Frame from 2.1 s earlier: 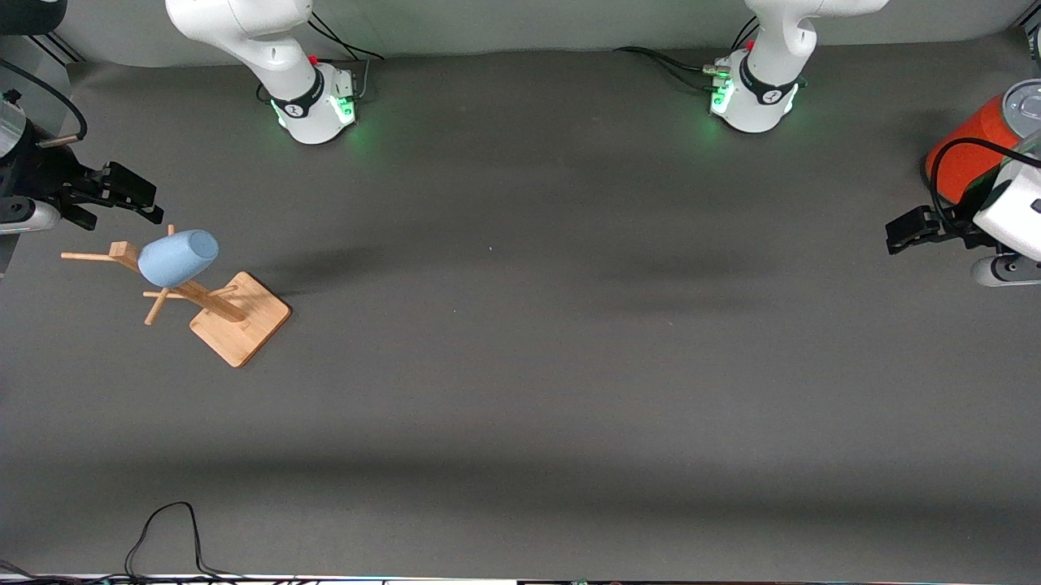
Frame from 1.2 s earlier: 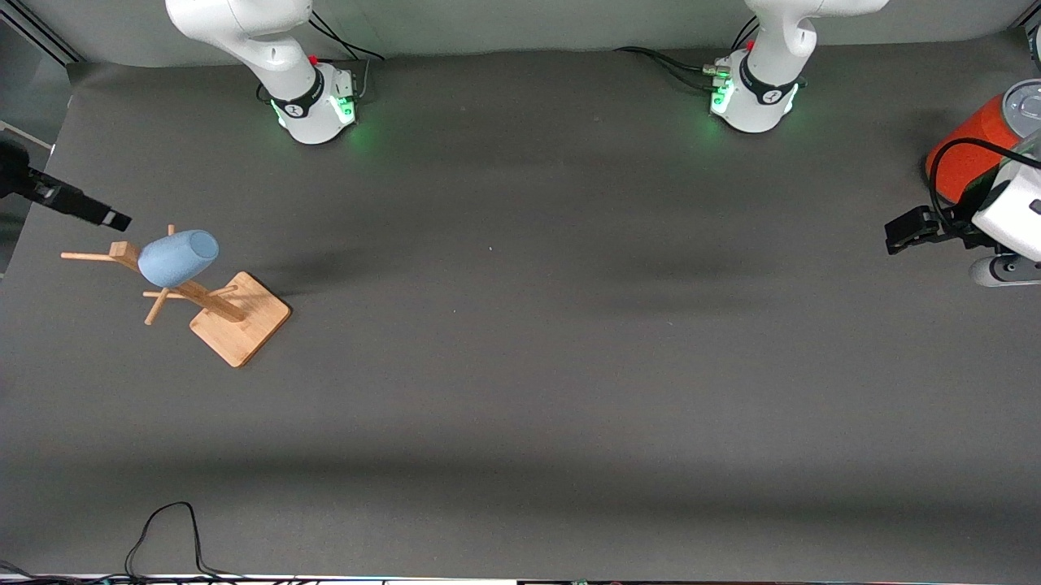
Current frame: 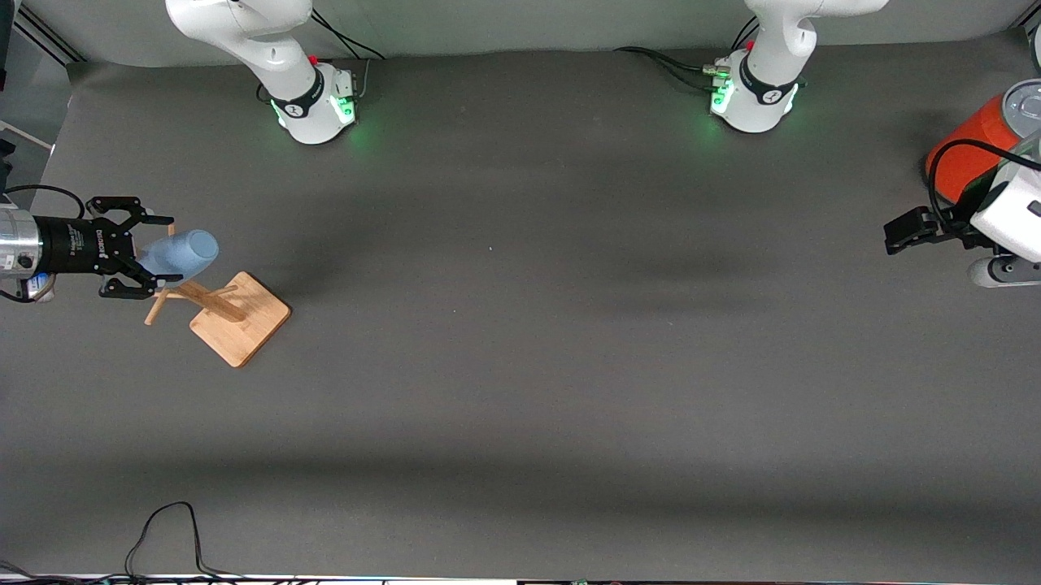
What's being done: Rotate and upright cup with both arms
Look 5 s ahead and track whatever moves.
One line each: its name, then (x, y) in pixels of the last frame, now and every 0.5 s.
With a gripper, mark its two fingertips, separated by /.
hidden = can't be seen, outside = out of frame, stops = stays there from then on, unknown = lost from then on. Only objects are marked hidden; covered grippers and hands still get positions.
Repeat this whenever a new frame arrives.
light blue cup: (179, 257) (179, 257) (179, 257) (175, 256) (162, 252) (193, 252) (243, 256) (324, 260) (417, 264) (477, 268) (525, 269)
robot's right gripper: (173, 223)/(181, 275) (180, 232)/(189, 281) (180, 237)/(187, 279) (179, 238)/(185, 279) (165, 237)/(172, 278) (177, 234)/(183, 279) (230, 236)/(234, 283) (318, 243)/(319, 291) (403, 249)/(406, 294) (463, 260)/(467, 300) (516, 260)/(523, 293)

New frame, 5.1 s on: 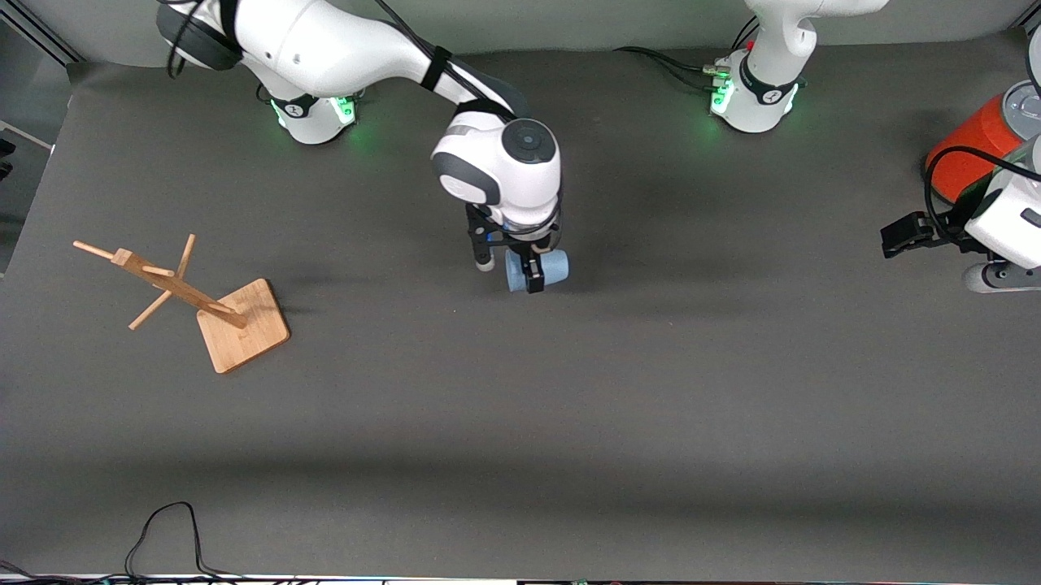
robot's left gripper: (889, 251)/(960, 247) (889, 252)/(959, 247) (887, 253)/(958, 248) (887, 253)/(957, 249) (887, 254)/(957, 249) (887, 254)/(957, 250) (887, 254)/(957, 250) (866, 254)/(935, 251) (737, 266)/(801, 260) (569, 280)/(622, 268) (495, 273)/(538, 262)
robot's right gripper: (524, 254)/(532, 287) (528, 249)/(535, 281) (528, 249)/(535, 281) (528, 249)/(535, 281) (530, 252)/(536, 284) (532, 256)/(539, 291) (535, 258)/(543, 297) (503, 252)/(522, 294) (381, 273)/(410, 316) (231, 266)/(264, 301) (138, 246)/(185, 259)

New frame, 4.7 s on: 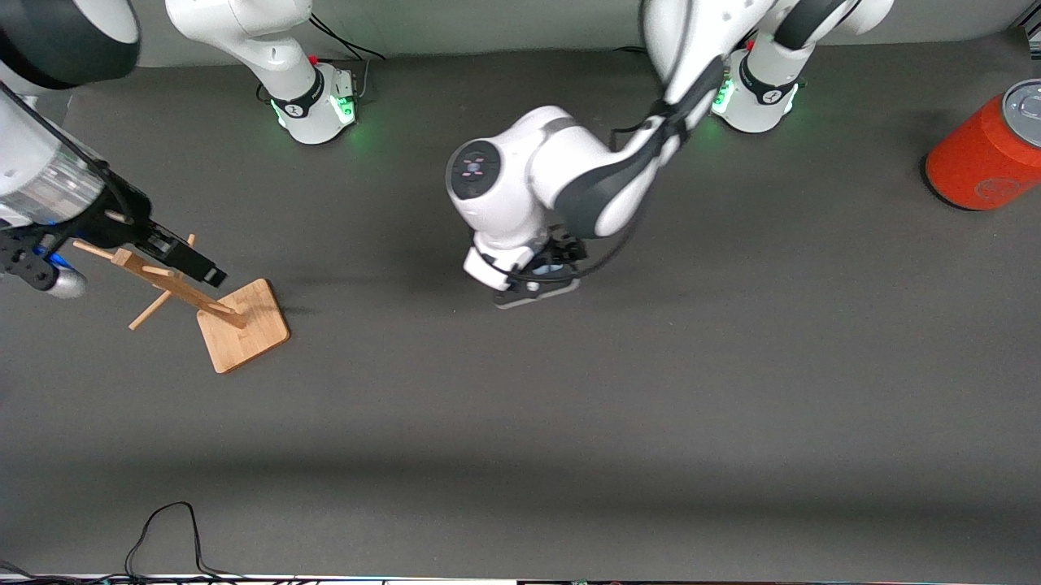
light blue cup: hidden (535, 258) (538, 260) (541, 262) (543, 263) hidden hidden (574, 327) stops
robot's left gripper: (522, 280)/(570, 266) (496, 269)/(535, 262) (516, 266)/(547, 268) (532, 267)/(537, 268) (546, 273)/(549, 273) (583, 288)/(588, 287) (565, 300)/(569, 300) (585, 325)/(590, 324) (588, 334)/(592, 332) (572, 337)/(608, 322) (572, 329)/(620, 308)
robot's right gripper: (180, 255)/(220, 281) (121, 244)/(173, 249) (126, 233)/(180, 232) (117, 244)/(172, 246) (117, 244)/(172, 246) (121, 244)/(176, 246) (126, 244)/(181, 246) (140, 241)/(196, 247) (140, 241)/(196, 247) (146, 240)/(202, 247) (177, 236)/(231, 248)

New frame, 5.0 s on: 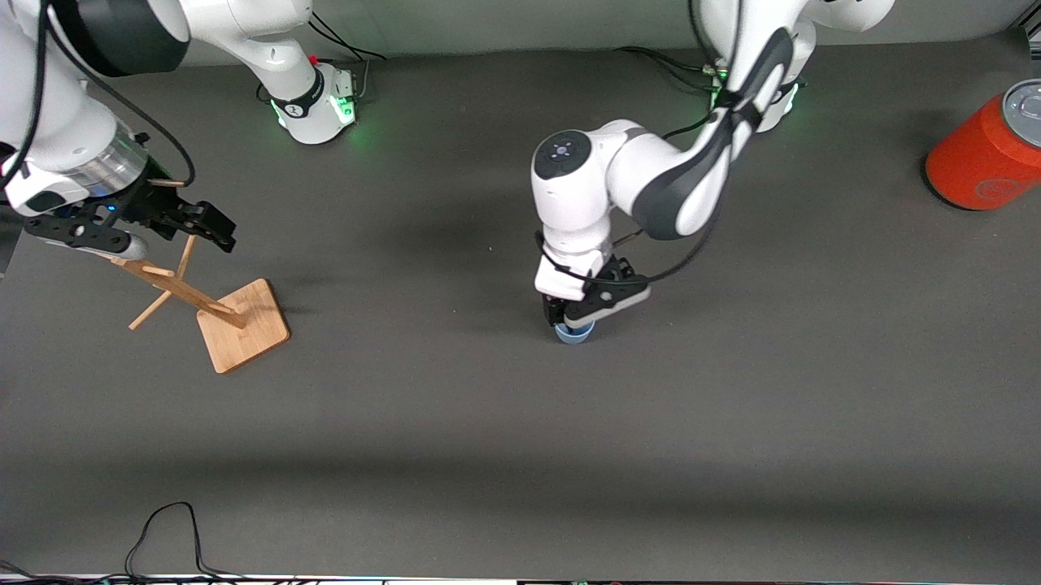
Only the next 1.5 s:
robot's left gripper: (571, 328)/(618, 308) (698, 338)/(757, 320) (839, 312)/(906, 302) (884, 290)/(952, 283)
robot's right gripper: (176, 236)/(230, 247) (199, 244)/(256, 251) (129, 224)/(191, 225) (104, 227)/(159, 226)

